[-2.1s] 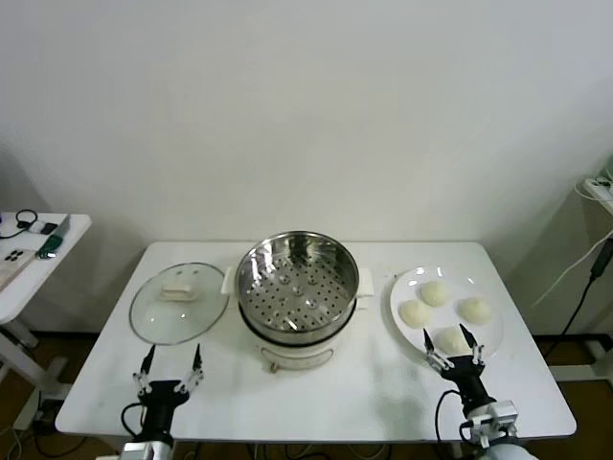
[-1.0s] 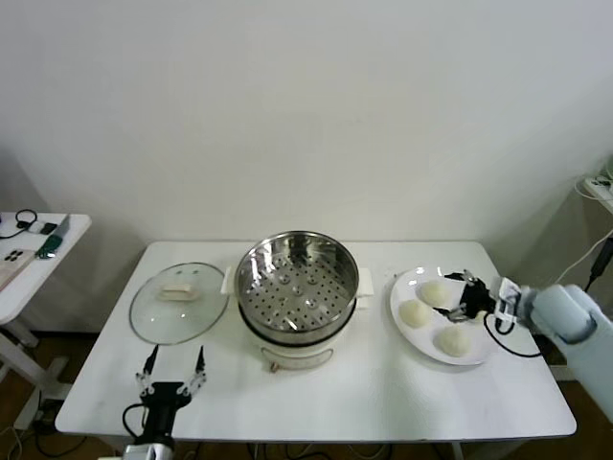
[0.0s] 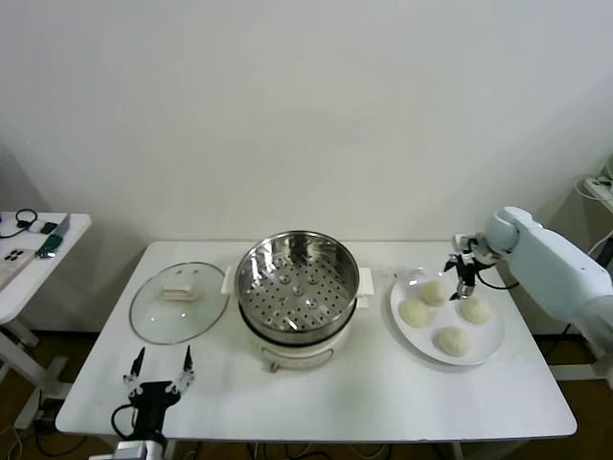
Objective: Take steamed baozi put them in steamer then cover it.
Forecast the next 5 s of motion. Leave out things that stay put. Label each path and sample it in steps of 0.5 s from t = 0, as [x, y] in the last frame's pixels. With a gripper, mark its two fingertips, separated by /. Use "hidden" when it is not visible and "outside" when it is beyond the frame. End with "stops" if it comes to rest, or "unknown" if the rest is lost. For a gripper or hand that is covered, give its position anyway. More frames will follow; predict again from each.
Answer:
white baozi: [435, 293] [435, 293] [434, 293] [435, 287] [439, 272] [405, 223] [340, 222] [306, 256] [298, 269] stops
robot's right gripper: [440, 275]/[445, 304] [432, 280]/[437, 308] [432, 283]/[437, 309] [432, 281]/[436, 305] [430, 252]/[439, 276] [378, 211]/[398, 232] [313, 227]/[341, 241] [288, 260]/[317, 267] [282, 270]/[312, 276] [285, 261]/[318, 268] [316, 225]/[344, 248]

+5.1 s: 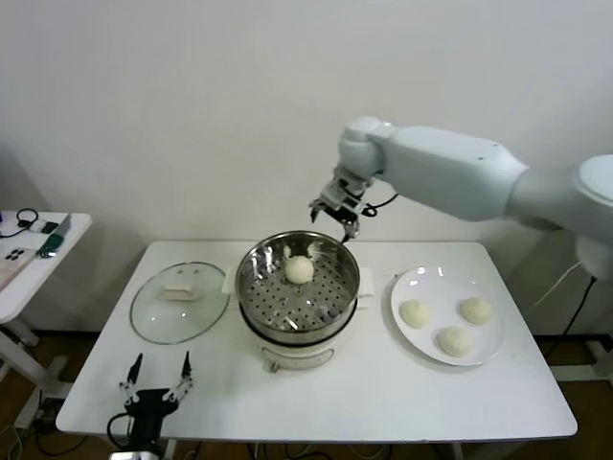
white baozi: [414, 312] [414, 312] [414, 312] [414, 312] [413, 306] [413, 289] [375, 236] [318, 237] [281, 268] [271, 286] [271, 292]
robot's left gripper: [139, 359]/[183, 356] [139, 360]/[184, 357] [135, 365]/[180, 361] [136, 368]/[180, 364] [135, 368]/[180, 364] [138, 366]/[182, 363] [148, 360]/[192, 359] stops
robot's right gripper: [333, 222]/[357, 249] [407, 255]/[419, 286] [418, 292]/[426, 323] [413, 303]/[420, 332] [412, 303]/[416, 327] [409, 269]/[411, 293] [367, 215]/[367, 240] [303, 234]/[304, 260] [274, 268]/[276, 295] [269, 282]/[273, 308] [270, 281]/[275, 312]

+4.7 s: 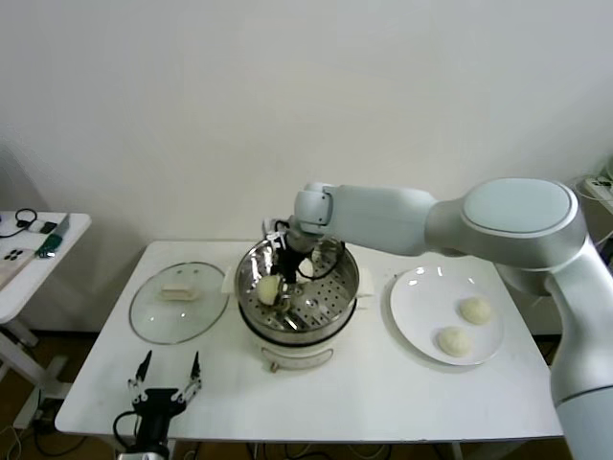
white baozi: [454, 341] [454, 341] [454, 341] [454, 341] [454, 341] [454, 341] [453, 341] [449, 328] [441, 299] [401, 255] [334, 262]
robot's right gripper: [270, 282]/[274, 309] [273, 278]/[278, 309] [311, 249]/[319, 281] [400, 257]/[412, 289] [442, 304]/[456, 337] [448, 325]/[462, 358] [445, 327]/[458, 358] [445, 328]/[456, 355] [431, 289]/[448, 314] [380, 242]/[408, 260] [306, 267]/[338, 274]

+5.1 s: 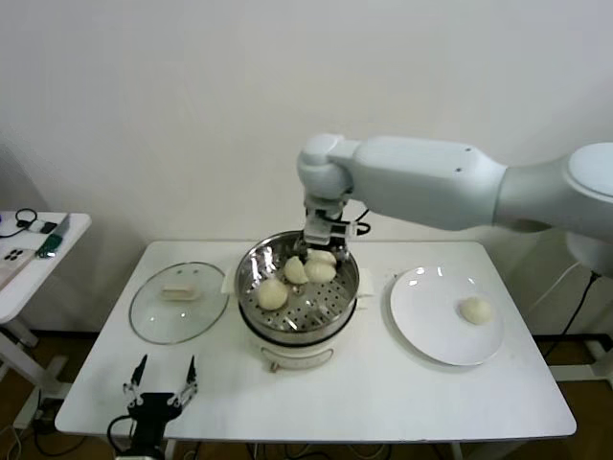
white baozi: [320, 266] [313, 283] [306, 300] [300, 313] stops
white baozi: [475, 310] [475, 310] [475, 310] [475, 310] [475, 310] [475, 310] [475, 310] [475, 310] [473, 304] [471, 297] [447, 282]
robot's right gripper: [298, 276]/[330, 282] [285, 314]/[318, 313] [283, 322]/[317, 320] [282, 307]/[321, 306] [332, 256]/[368, 270] [419, 251]/[442, 280] [460, 278]/[476, 308] [470, 294]/[483, 324] [470, 299]/[482, 328] [468, 300]/[477, 323] [441, 253]/[446, 276]

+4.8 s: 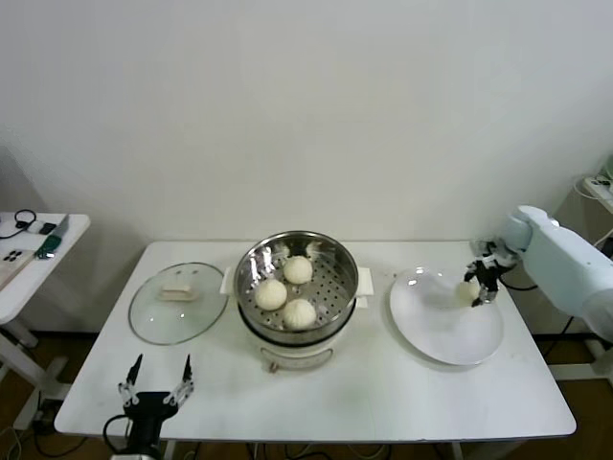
white baozi: [469, 293] [413, 265] [356, 238] [331, 257] [322, 280] [325, 287] stops
robot's left gripper: [138, 360]/[184, 359] [147, 350]/[193, 351] [152, 348]/[198, 349] [150, 346]/[196, 347] [149, 346]/[194, 347] [150, 346]/[195, 347] [150, 345]/[195, 346] [142, 338]/[188, 339] [144, 329]/[190, 332] [140, 318]/[186, 327] [151, 304]/[175, 328]
robot's right gripper: [460, 280]/[467, 303] [403, 214]/[404, 239] [350, 222]/[350, 248] [323, 256]/[325, 282] [323, 274]/[326, 300] [325, 275]/[328, 306] [325, 260]/[327, 292] [325, 220]/[320, 253] [362, 198]/[341, 226] [415, 220]/[385, 238] [458, 263]/[425, 272]

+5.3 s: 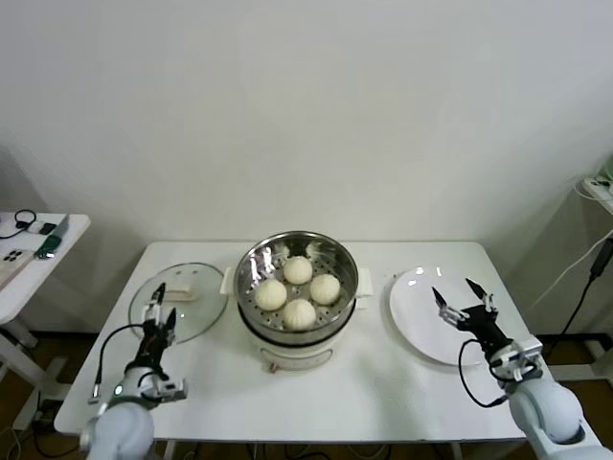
glass lid with white handle: [179, 303] [179, 303] [179, 303] [178, 303] [175, 304] [163, 303] [134, 298] [129, 282] [184, 275] [248, 272] [285, 270]
robot's left gripper: [158, 290]/[171, 314] [163, 275]/[169, 299] [167, 267]/[173, 291] [170, 261]/[175, 284] [172, 271]/[174, 281] [164, 273]/[165, 276] [130, 268]/[131, 270] [114, 250]/[115, 253] [162, 233]/[163, 236] [236, 235]/[237, 238] [279, 235]/[279, 237]
robot's right gripper: [470, 281]/[436, 289] [477, 294]/[442, 301] [479, 298]/[444, 306] [476, 303]/[441, 310] [472, 301]/[438, 309] [473, 298]/[438, 306] [473, 293]/[439, 301] [472, 292]/[438, 300] [465, 291]/[432, 299] [472, 295]/[439, 303] [481, 299]/[447, 306]

